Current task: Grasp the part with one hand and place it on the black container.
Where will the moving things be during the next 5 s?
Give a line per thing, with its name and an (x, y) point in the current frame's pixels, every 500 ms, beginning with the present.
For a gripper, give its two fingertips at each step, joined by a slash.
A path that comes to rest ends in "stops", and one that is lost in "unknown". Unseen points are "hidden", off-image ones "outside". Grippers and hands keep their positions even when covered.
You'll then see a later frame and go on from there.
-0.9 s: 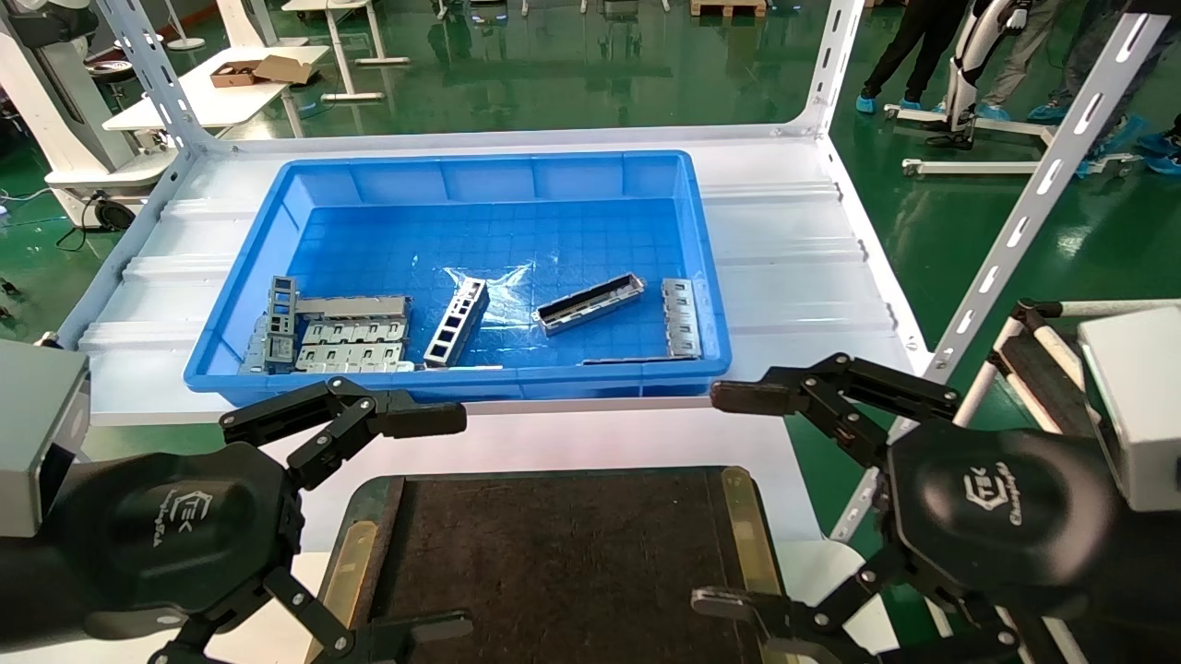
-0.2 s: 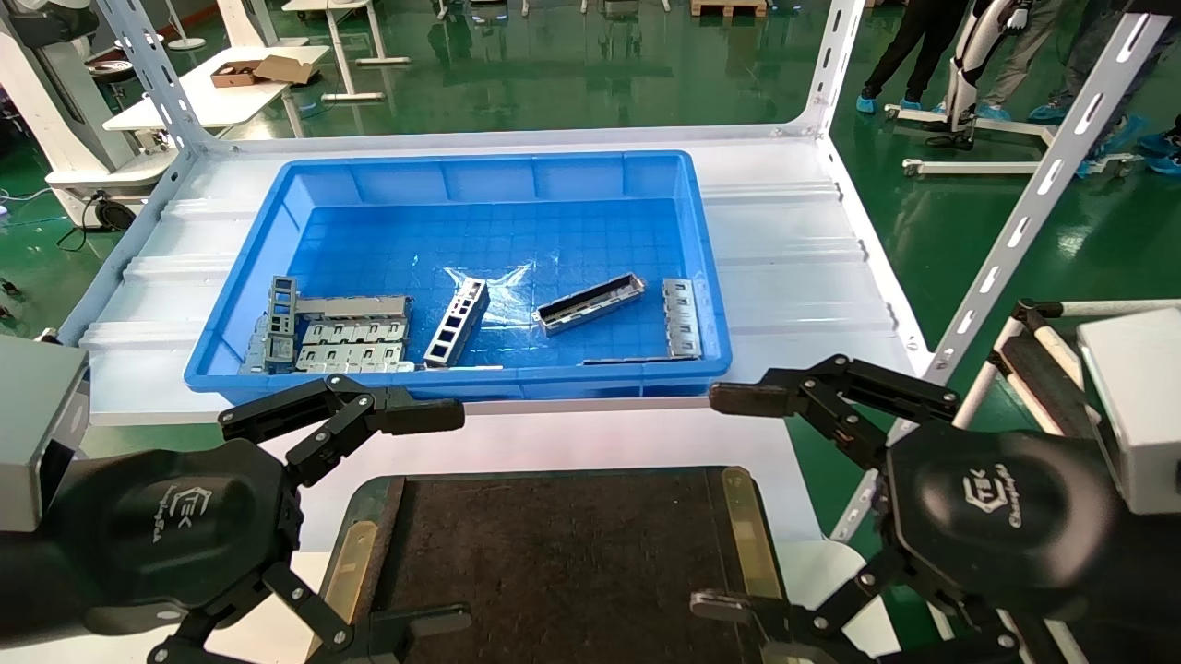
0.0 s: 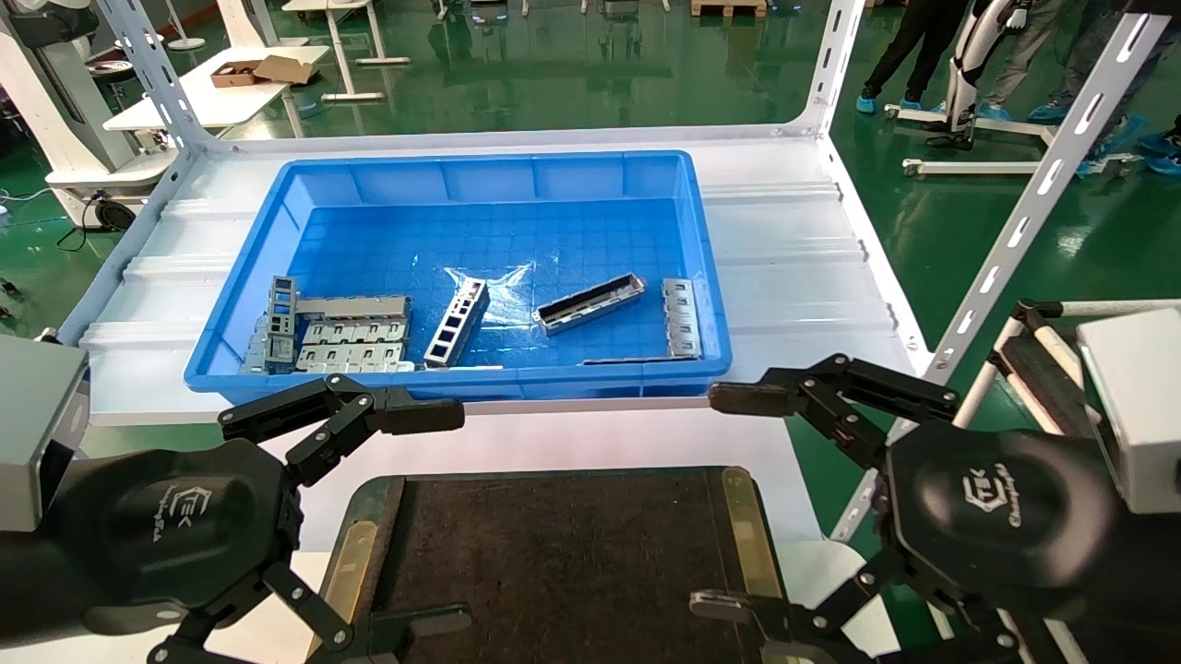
robot's left gripper: (450, 588)/(448, 429) (450, 589)/(448, 430) (464, 563)/(456, 413) (524, 445)/(498, 334) (593, 343)/(558, 263) (621, 287)/(582, 223) (619, 304)/(581, 246) (619, 318)/(580, 264) (621, 324)/(583, 274) (620, 323)/(591, 287) (613, 309)/(601, 296)
robot's right gripper: (769, 588)/(770, 426) (768, 589)/(770, 427) (768, 590)/(769, 428) (768, 590)/(769, 428) (768, 590)/(769, 428) (768, 590)/(769, 428) (768, 590)/(769, 428) (768, 590)/(769, 428) (764, 584)/(766, 431) (748, 557)/(751, 448) (737, 520)/(739, 477)

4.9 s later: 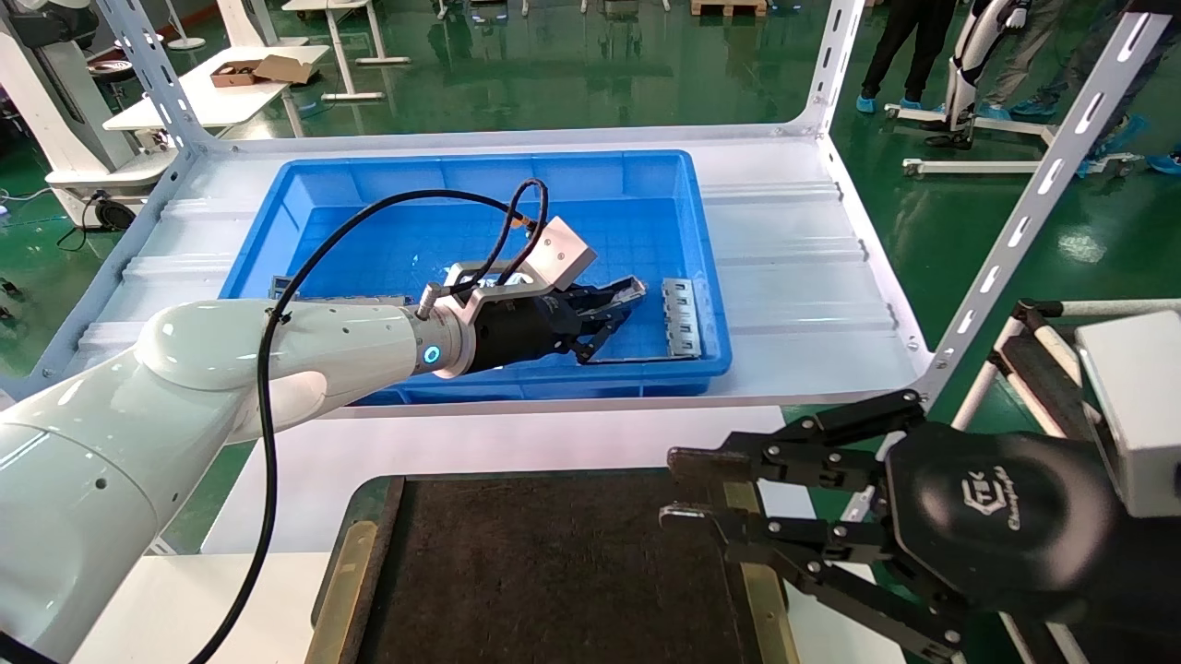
rectangular metal bracket: (594, 306) (594, 272) (619, 227) (667, 247) (668, 379) (626, 496) (588, 585) (584, 575) (585, 568) (579, 570) (589, 573)
robot's left gripper: (614, 313)/(599, 295) (611, 288)/(607, 284) (631, 201)/(628, 199) (687, 207)/(684, 204) (684, 391)/(681, 387) (631, 531)/(628, 529) (598, 552)/(595, 551) (587, 546)/(584, 547) stops
robot's right gripper: (738, 526)/(740, 472) (735, 504)/(736, 491) stops

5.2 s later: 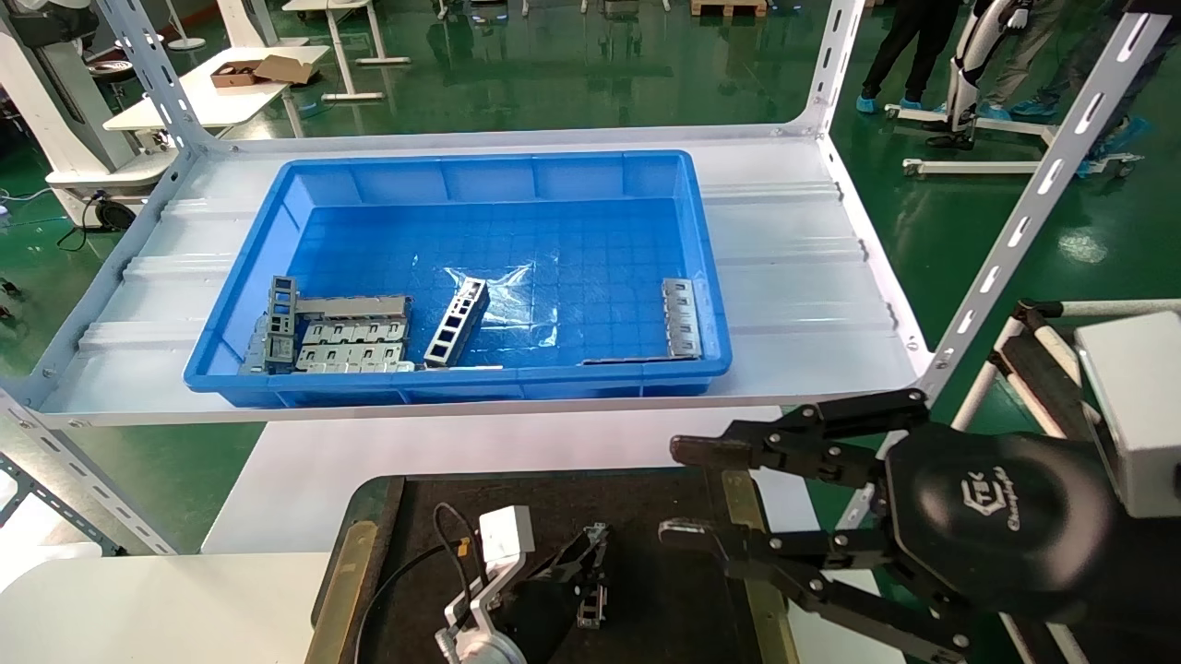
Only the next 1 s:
robot's left gripper: (600, 539)/(589, 540) (624, 557)/(589, 551) (588, 593)/(540, 564)
robot's right gripper: (736, 516)/(738, 480) (746, 552)/(749, 452) (762, 582)/(764, 433)

